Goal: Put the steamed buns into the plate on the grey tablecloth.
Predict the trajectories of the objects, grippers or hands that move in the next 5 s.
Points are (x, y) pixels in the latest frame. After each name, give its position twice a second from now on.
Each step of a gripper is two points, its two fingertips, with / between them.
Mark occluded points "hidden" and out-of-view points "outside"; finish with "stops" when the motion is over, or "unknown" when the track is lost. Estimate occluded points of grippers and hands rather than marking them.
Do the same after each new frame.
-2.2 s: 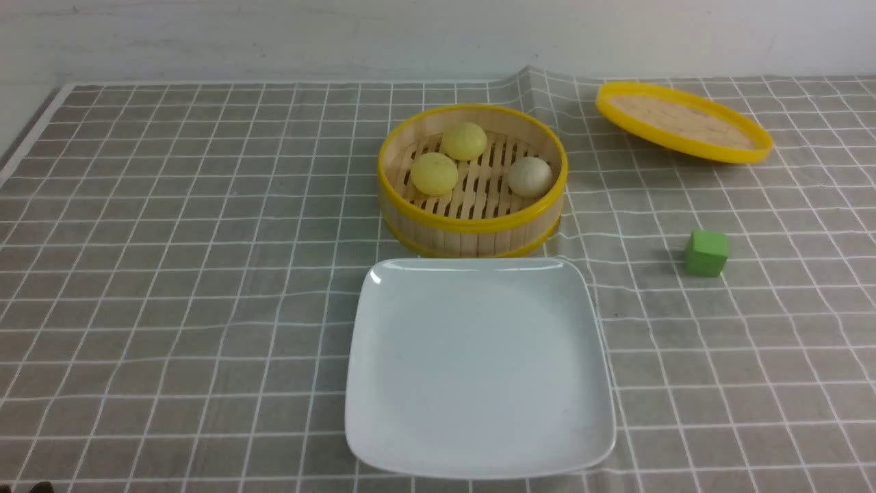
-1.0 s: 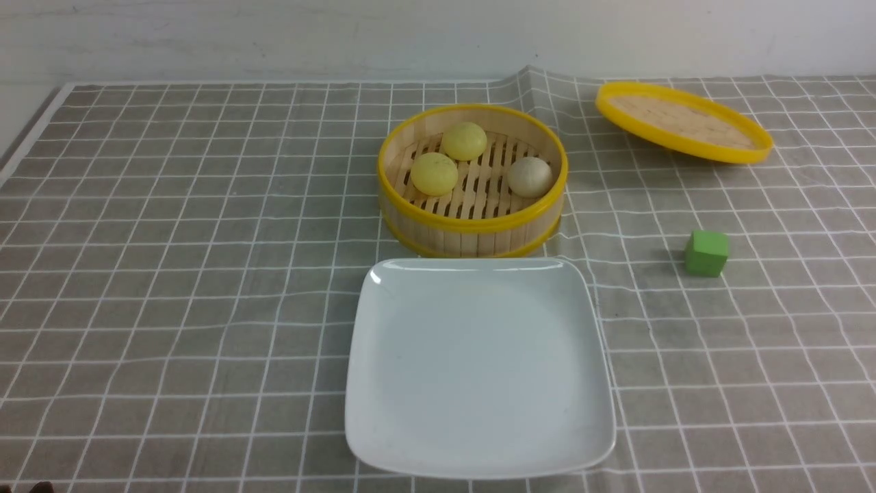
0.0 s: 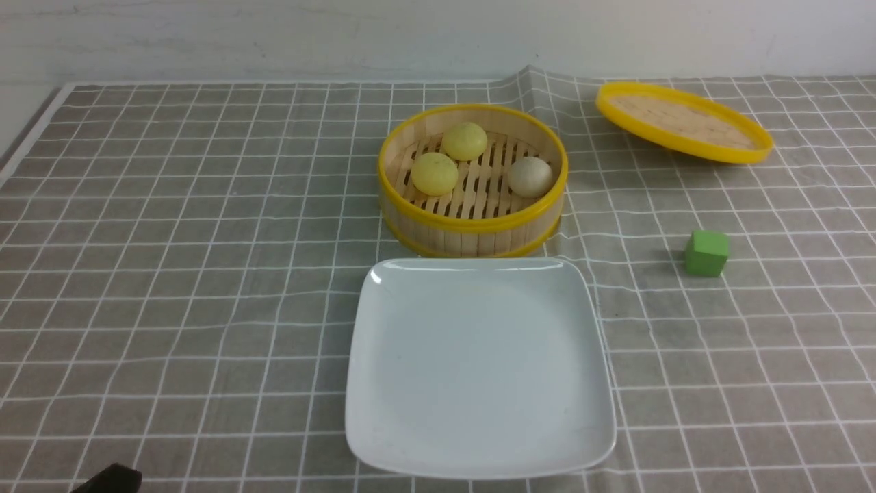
white steamed bun: (530, 177) (530, 177) (530, 177) (530, 177) (532, 173) (535, 169) (537, 165) (544, 225) (551, 300) (552, 347) (549, 375)
robot's left gripper: outside/(115, 480) (107, 479)/(99, 455) outside (165, 406)/(165, 406) (163, 393)/(167, 392) (161, 394)/(168, 392) (158, 396)/(168, 393) (156, 395)/(168, 390) (155, 395)/(170, 390) (154, 391)/(171, 385) (153, 382)/(174, 375)
robot's right gripper: outside outside outside (763, 315)/(778, 316) (565, 167)/(600, 158) (515, 165)/(547, 159) (534, 162)/(537, 161) (562, 32)/(565, 31) (560, 270)/(564, 269) (535, 334)/(552, 327) (519, 269)/(578, 243)

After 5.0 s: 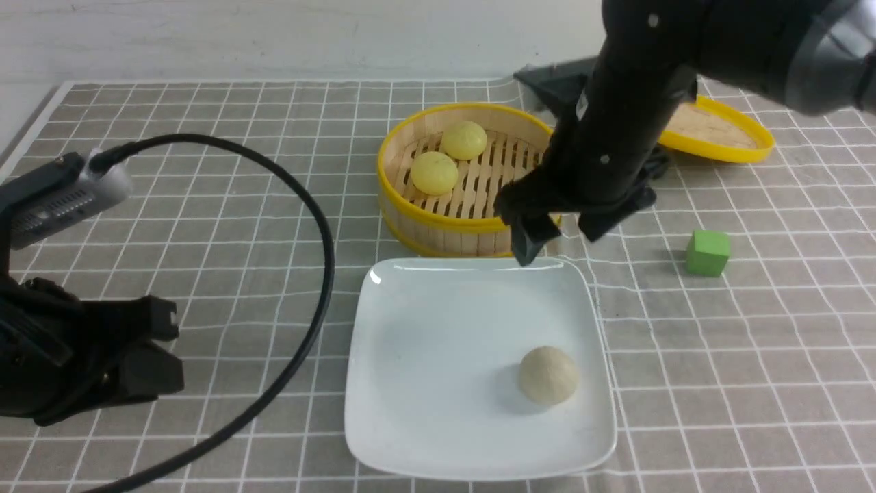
robot's left gripper: (153, 382)/(174, 375) (160, 271)/(187, 261) (341, 121)/(374, 113) (432, 150)/(460, 152) (416, 165)/(444, 169) (410, 163)/(438, 168) (410, 180)/(437, 186) (423, 159)/(425, 160) outside (366, 249)/(369, 249) (420, 348)/(426, 349)
robot's right gripper: (519, 269)/(578, 243) (661, 94)/(661, 94) (873, 306)/(873, 306) (875, 331)/outside (873, 334)/(875, 332) (868, 337)/(872, 335) (860, 343)/(865, 341) (851, 349)/(858, 347) (851, 349)/(861, 346) (854, 349)/(865, 345) (854, 337)/(867, 332)

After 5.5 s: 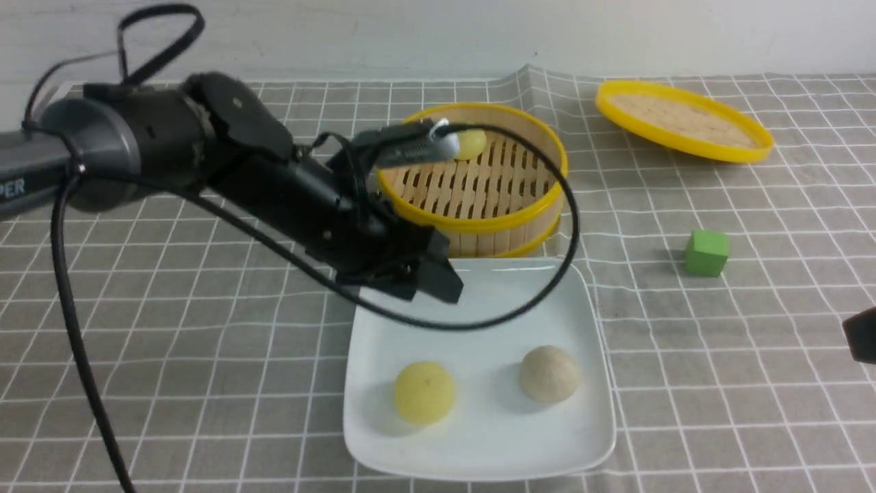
robot's left gripper: (417, 305)/(457, 307) (337, 67)/(338, 67) (406, 107)/(415, 106) (405, 108)/(433, 107) (433, 137)/(453, 129) (442, 145)/(460, 138) (447, 142)/(447, 142) (423, 154)/(424, 154) (410, 128)/(432, 140) (422, 133)/(444, 142) (435, 137)/(455, 143)
robot's right gripper: (853, 337)/(867, 332) (847, 331)/(862, 325) (836, 319)/(853, 313) (833, 316)/(852, 310) (822, 308)/(842, 302) (818, 308)/(840, 301) (815, 310)/(839, 303) (811, 311)/(838, 304) (808, 310)/(836, 303) (795, 278)/(823, 271) (788, 259)/(816, 253)

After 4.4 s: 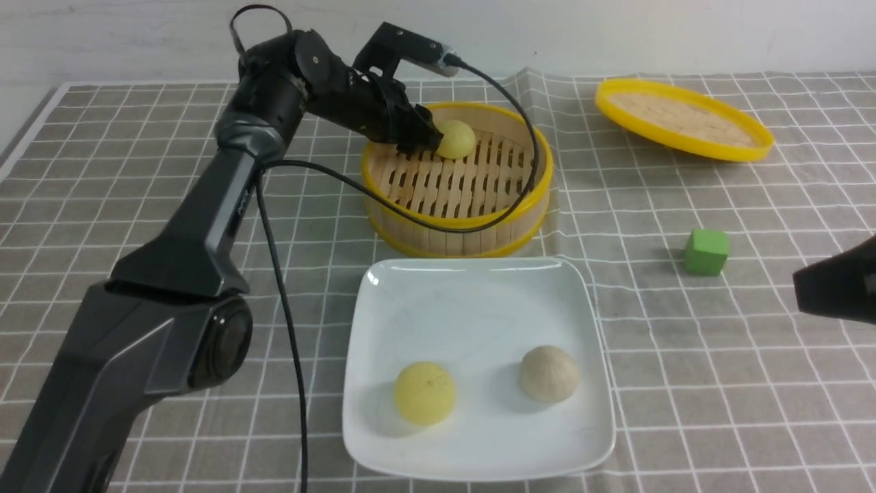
yellow steamed bun: (453, 140) (460, 140) (453, 125) (439, 98) (425, 71) (396, 15) hidden (381, 63) (390, 177) (398, 292) (402, 345)
robot's left gripper: (415, 129)/(437, 140) (437, 137)/(457, 142) (434, 137)/(455, 143) (449, 139)/(450, 140) (429, 104)/(429, 104) outside outside (386, 102)/(388, 102) (419, 290)/(420, 290) (418, 317)/(439, 318) (331, 252)/(362, 261)
robot's right gripper: (802, 294)/(830, 287) (789, 262)/(817, 256) (788, 256)/(816, 250) (787, 255)/(815, 249) (788, 252)/(817, 246) (797, 245)/(816, 241) (841, 247)/(841, 247) outside outside outside outside

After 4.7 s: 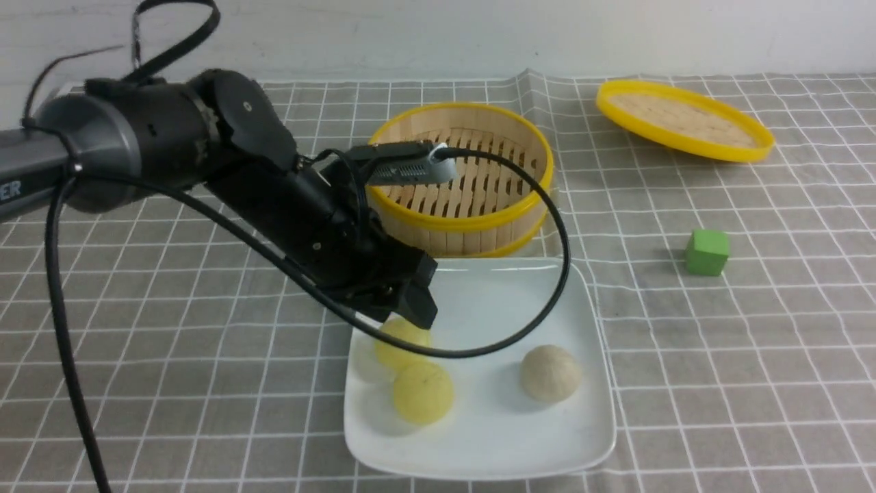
robot's left gripper: (396, 316)/(435, 321) (302, 244)/(304, 245) (294, 237)/(294, 237) (291, 237)/(293, 237) (262, 230)/(264, 231) (18, 162)/(21, 163) outside (115, 426)/(119, 428) (72, 465)/(79, 464) outside outside

